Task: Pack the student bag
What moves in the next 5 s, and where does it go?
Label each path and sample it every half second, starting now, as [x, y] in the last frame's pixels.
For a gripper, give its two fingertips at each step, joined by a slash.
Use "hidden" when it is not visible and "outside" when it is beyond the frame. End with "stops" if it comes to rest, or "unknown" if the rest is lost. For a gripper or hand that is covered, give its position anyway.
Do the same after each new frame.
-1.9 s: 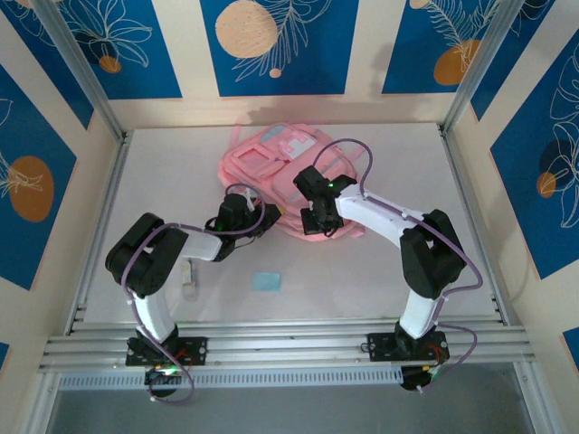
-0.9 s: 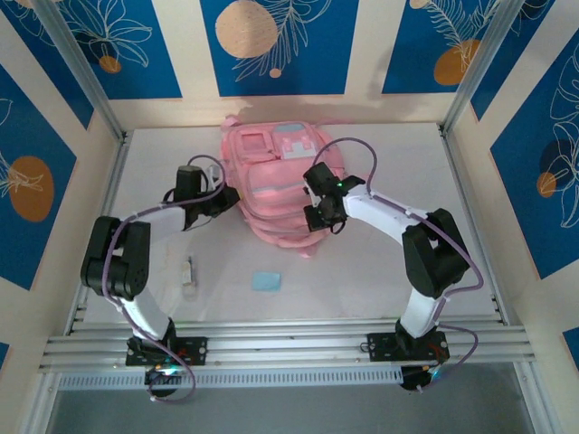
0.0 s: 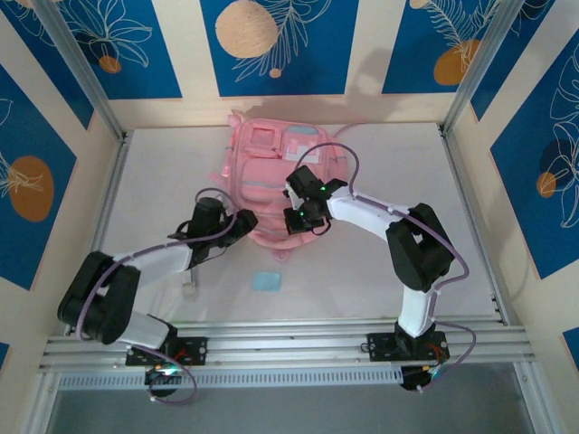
robot's left gripper: [242, 229]/[256, 219] [257, 223]/[257, 222] [254, 221]/[254, 220] [256, 221]/[256, 221] stops
robot's right gripper: [291, 229]/[291, 229] [307, 228]/[308, 228] [335, 208]/[335, 208] [342, 177]/[342, 177] [339, 173]/[340, 173] [336, 164]/[350, 162] [307, 174]/[322, 175] [297, 203]/[312, 203] [313, 204]/[329, 204] [308, 179]/[323, 178] [298, 202]/[313, 200]

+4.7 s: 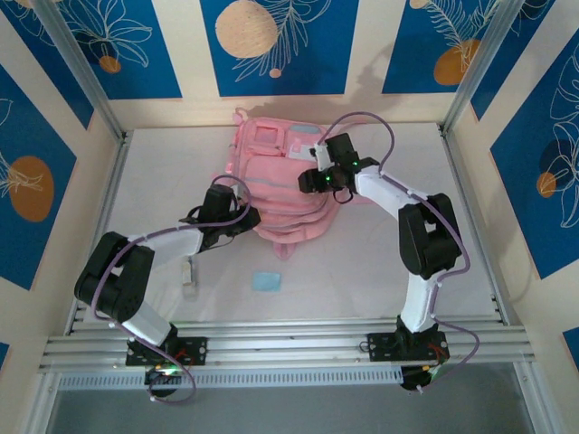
pink backpack: [287, 178] [299, 184] [307, 177] [307, 175] [307, 175] [304, 183] [295, 184] stops
robot's left gripper: [260, 216]/[261, 216] [257, 218]/[257, 218] [255, 194]/[255, 194] [252, 190]/[253, 190] [252, 183]/[253, 183] [238, 176]/[250, 173] [262, 211]/[273, 210] [266, 212]/[277, 210] [276, 209]/[276, 209] [270, 210]/[270, 210] [254, 208]/[254, 208]
robot's right gripper: [301, 185]/[315, 183] [299, 206]/[313, 206] [315, 194]/[328, 197] [317, 171]/[331, 171] [321, 176]/[321, 176] [311, 186]/[311, 186] [299, 189]/[300, 189] [297, 190]/[297, 190] [298, 188]/[298, 189] [303, 189]/[303, 189] [307, 190]/[307, 190]

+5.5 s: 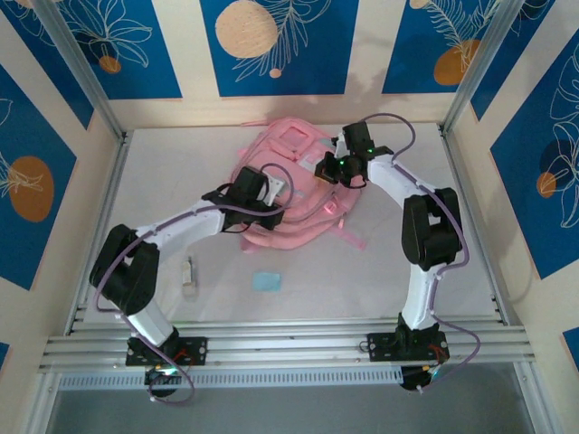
robot's left gripper: [282, 217]/[282, 217] [296, 221]/[296, 221] [299, 222]/[300, 222] [256, 208]/[256, 208] [274, 212]/[274, 213] [266, 212]/[266, 212] [252, 193]/[255, 195] [233, 199]/[243, 201] [241, 250]/[251, 250] [243, 284]/[252, 284] [244, 284]/[251, 284]
robot's right gripper: [317, 174]/[317, 174] [329, 183]/[338, 191] [308, 203]/[308, 203] [323, 201]/[323, 201] [339, 183]/[339, 183] [341, 178]/[341, 178] [336, 172]/[336, 172] [336, 154]/[350, 153] [291, 240]/[305, 239] [275, 273]/[286, 273] [274, 280]/[283, 280]

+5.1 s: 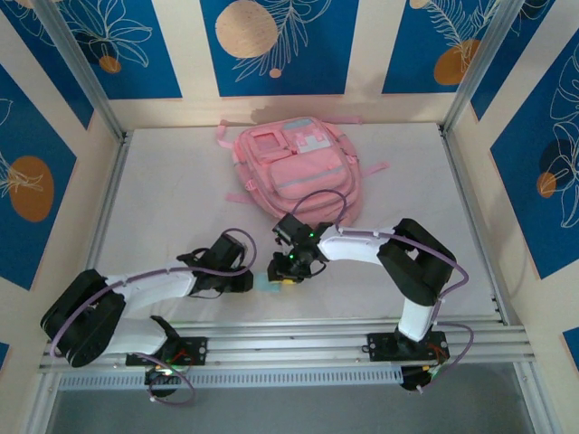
light blue card wallet: [267, 281] [267, 281] [266, 280] [269, 260] [277, 239] [281, 231] [283, 231] [287, 234] [287, 236] [285, 236] [288, 219]
robot's left gripper: [244, 284]/[251, 284] [244, 284]/[251, 284] [245, 282]/[253, 283] [234, 247]/[255, 245] [254, 232]/[268, 226] [272, 223]/[277, 219] [271, 228]/[277, 222] [272, 230]/[278, 224] [279, 224]/[280, 222] [278, 224]/[278, 224] [278, 203]/[279, 203]
robot's right gripper: [272, 280]/[282, 281] [269, 278]/[275, 279] [272, 278]/[272, 278] [275, 258]/[275, 258] [282, 230]/[282, 231] [282, 228]/[283, 228] [290, 227]/[290, 228] [288, 228]/[288, 228] [288, 231]/[288, 232] [288, 229]/[295, 235] [286, 227]/[301, 237]

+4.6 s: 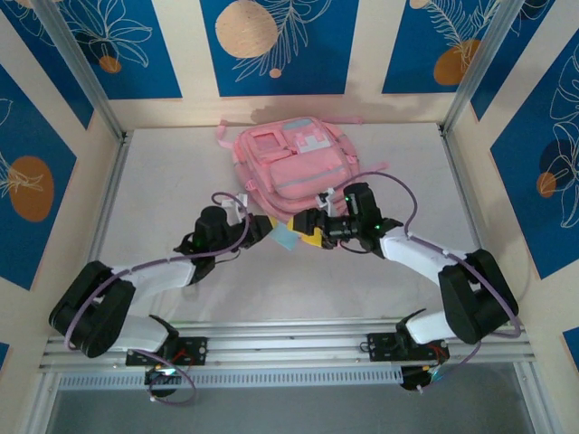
light blue card wallet: [285, 236] [288, 220] [291, 220] [313, 215] [349, 209] [359, 209] [358, 207] [357, 206] stops
robot's left gripper: [275, 221]/[275, 221] [280, 204]/[280, 204] [283, 205]/[283, 205] [287, 198]/[293, 196] [299, 190]/[310, 196] [297, 188]/[308, 198] [305, 191]/[305, 191] [306, 188]/[306, 188] [304, 186]/[309, 190] [304, 187]/[309, 191] [305, 191]/[305, 191]
robot's right gripper: [289, 227]/[302, 236] [283, 227]/[298, 237] [289, 220]/[293, 223] [307, 215]/[307, 215] [357, 211]/[358, 211] [359, 211]/[360, 211] [358, 212]/[359, 213] [356, 207]/[357, 208] stops

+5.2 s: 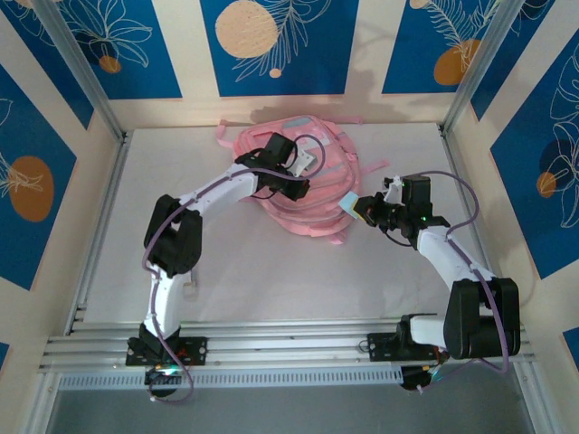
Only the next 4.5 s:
light blue card wallet: [352, 204] [352, 203] [339, 184] [319, 179] [313, 174] [313, 175] [309, 175] hidden hidden hidden
robot's left gripper: [306, 190]/[306, 190] [302, 176]/[302, 176] [303, 174]/[303, 174] [303, 172]/[303, 172] [303, 167]/[304, 167] [303, 168]/[303, 168] [301, 169]/[301, 169] [273, 170]/[294, 174] [208, 212]/[240, 214] [176, 267]/[208, 261]
robot's right gripper: [352, 207]/[352, 207] [351, 204]/[352, 205] [339, 185]/[339, 186] [316, 177]/[317, 178] [309, 165]/[315, 176] [322, 171]/[324, 176] [310, 169]/[311, 172] [319, 177]/[331, 187] [319, 193]/[342, 206] [316, 201]/[340, 213]

